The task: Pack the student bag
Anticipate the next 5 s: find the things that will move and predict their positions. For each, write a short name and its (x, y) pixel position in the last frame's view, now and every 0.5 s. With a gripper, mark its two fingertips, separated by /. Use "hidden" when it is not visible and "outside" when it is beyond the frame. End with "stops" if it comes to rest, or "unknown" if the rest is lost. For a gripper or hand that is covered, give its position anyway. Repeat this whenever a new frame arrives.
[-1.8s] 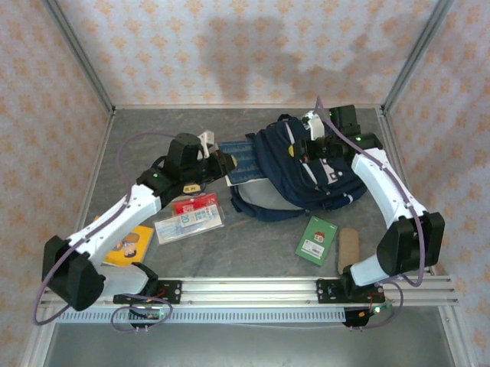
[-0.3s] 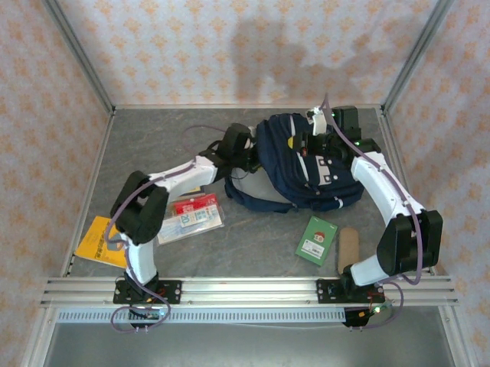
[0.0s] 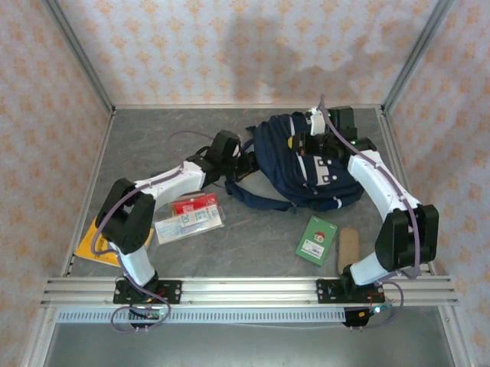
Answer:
navy backpack: (296, 164) (308, 162) stops
tan glasses case: (348, 252) (348, 252) (348, 252) (348, 252) (346, 250) (337, 248) (319, 241) (308, 242) (309, 245) (308, 246) (308, 233)
small green notebook: (317, 241) (317, 241) (317, 241) (317, 241) (318, 240) (315, 239) (301, 233) (287, 229) stops
robot's left gripper: (252, 170)/(264, 163) (227, 176)/(241, 171) (239, 197)/(254, 196) (236, 204)/(251, 203) (234, 208)/(248, 208) (234, 208)/(248, 208) (236, 205)/(251, 204) (243, 198)/(258, 199) (241, 202)/(255, 204) stops
robot's right gripper: (291, 142)/(291, 142) (296, 137)/(307, 137) (332, 210)/(345, 214) (340, 224)/(366, 240) (336, 230)/(356, 244) (336, 230)/(348, 241) (323, 220)/(331, 232) (323, 220)/(323, 220) (314, 217)/(331, 236) (315, 228)/(327, 249) (321, 222)/(328, 234)

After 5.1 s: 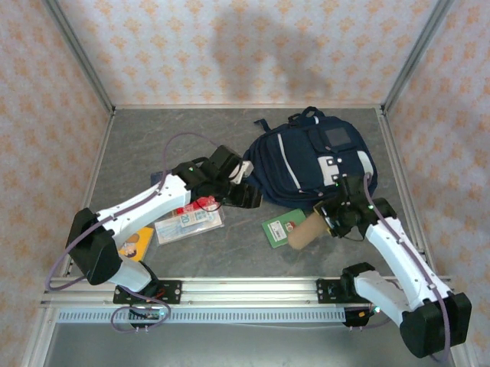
navy backpack: (309, 161) (309, 161) (309, 161) (309, 161) (309, 161) (309, 161) (309, 161) (307, 162) (302, 166) stops
tan glasses case: (309, 229) (295, 192) (286, 172) (284, 168) (251, 165) (213, 166) (209, 171) (218, 172) (247, 167) hidden hidden
robot's left gripper: (244, 201)/(259, 203) (263, 192)/(276, 192) (268, 178)/(280, 177) (272, 173)/(277, 172) (233, 169)/(238, 168) (205, 177)/(211, 175) (202, 179)/(208, 177) (210, 180)/(216, 178) (238, 171)/(243, 169) (260, 167)/(264, 164) (265, 166)/(269, 163)
robot's right gripper: (319, 213)/(327, 225) (308, 174)/(312, 188) (299, 158)/(300, 173) (298, 155)/(297, 170) (294, 147)/(309, 163) (269, 165)/(292, 159) (276, 163)/(285, 160) (284, 156)/(284, 156) (285, 153)/(286, 153) (279, 146)/(289, 145) (268, 153)/(279, 151)

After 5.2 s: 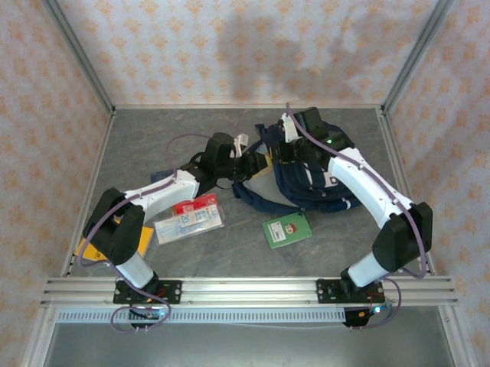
navy backpack: (299, 168) (300, 168) (302, 166) (304, 166) (305, 166) (309, 165) stops
small green notebook: (287, 230) (287, 230) (287, 230) (287, 230) (287, 230) (287, 230) (287, 230) (282, 234) (275, 239) (273, 241) (265, 241)
robot's left gripper: (266, 166)/(270, 163) (267, 166)/(271, 163) (272, 164)/(276, 162) (290, 152)/(295, 148) (277, 162)/(291, 153) (243, 166)/(259, 160) (238, 205)/(255, 204) (244, 222)/(260, 222) (241, 228)/(257, 228) (239, 238)/(252, 237) (242, 239)/(252, 238)
robot's right gripper: (273, 153)/(277, 152) (276, 150)/(277, 150) (282, 144)/(283, 144) (281, 144)/(282, 144) (290, 141)/(290, 141) (281, 142)/(294, 142) (298, 195)/(302, 195) (300, 222)/(314, 225) (287, 234)/(300, 238) (284, 242)/(298, 245) (275, 241)/(287, 244)

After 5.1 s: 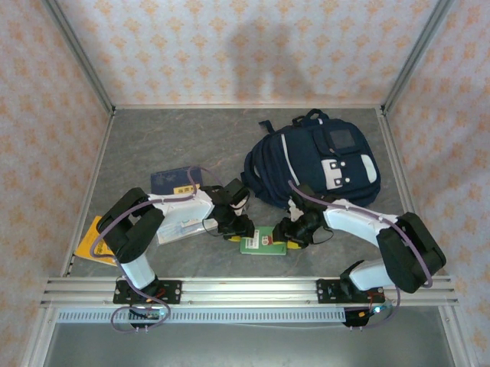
small green notebook: (263, 241) (263, 241) (262, 241) (262, 241) (266, 233) (273, 199) (268, 192) (264, 195) (264, 194) (257, 190) (237, 187)
robot's left gripper: (242, 239)/(251, 238) (243, 239)/(251, 238) (243, 239)/(251, 239) (244, 239)/(252, 239) (242, 240)/(252, 239) (230, 207)/(244, 203) (235, 199)/(247, 190) (240, 202)/(254, 186) (256, 200)/(265, 188) (258, 185)/(260, 182) (220, 171)/(222, 169)
robot's right gripper: (275, 242)/(286, 245) (275, 241)/(287, 244) (272, 236)/(282, 239) (262, 236)/(270, 241) (266, 233)/(269, 235) (271, 197)/(274, 194) (273, 198)/(275, 192) (271, 203)/(272, 198) (270, 200)/(271, 195) (270, 203)/(272, 189) (268, 217)/(274, 194)

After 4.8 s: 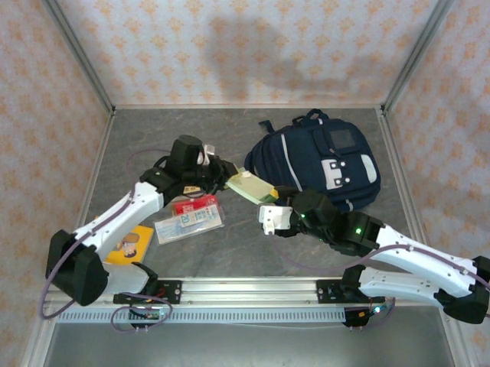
navy backpack: (312, 164) (312, 164) (312, 164) (312, 165) (304, 172) (291, 183) (288, 182) (292, 180) (298, 177) (305, 174) (318, 174)
small green notebook: (251, 187) (216, 187) (199, 190) (200, 190) (210, 183) (222, 173) hidden hidden hidden hidden hidden
robot's left gripper: (238, 177)/(240, 174) (196, 177)/(198, 175) (177, 184)/(178, 182) (178, 184)/(180, 182) (184, 173)/(186, 171) (214, 161)/(216, 160) (244, 159)/(246, 157) (288, 167)/(297, 159) (270, 162)/(287, 152) (236, 171)/(257, 164) (190, 190)/(213, 183)
robot's right gripper: (270, 215)/(273, 193) (269, 177)/(287, 162) (271, 163)/(295, 158) (280, 165)/(285, 164) (287, 163)/(287, 163) (287, 164)/(288, 164) (283, 156)/(283, 156) (288, 149)/(289, 149) (305, 146)/(305, 146) (308, 148)/(308, 148) (304, 152)/(312, 152)

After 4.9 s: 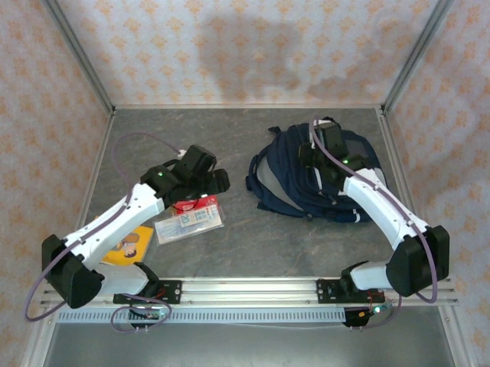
clear plastic stationery pouch: (189, 225) (189, 225) (189, 225) (192, 223) (199, 220) (212, 221) (219, 207) (219, 203) (218, 199) (219, 198) (214, 179)
robot's left gripper: (200, 188)/(223, 181) (172, 200)/(196, 191) (171, 205)/(195, 197) (170, 209)/(193, 201) (175, 219)/(197, 211) (189, 217)/(209, 209) (196, 229)/(209, 208) (202, 223)/(209, 201) (202, 204)/(205, 194) (203, 199)/(203, 199) (194, 178)/(194, 178)
robot's right gripper: (306, 150)/(314, 150) (253, 175)/(262, 173) (221, 209)/(231, 209) (219, 212)/(219, 212) (227, 206)/(228, 206) (243, 208)/(243, 208) (250, 194)/(250, 194) (250, 192)/(250, 192) (251, 194)/(251, 194) (252, 195)/(252, 195) (259, 166)/(264, 184)

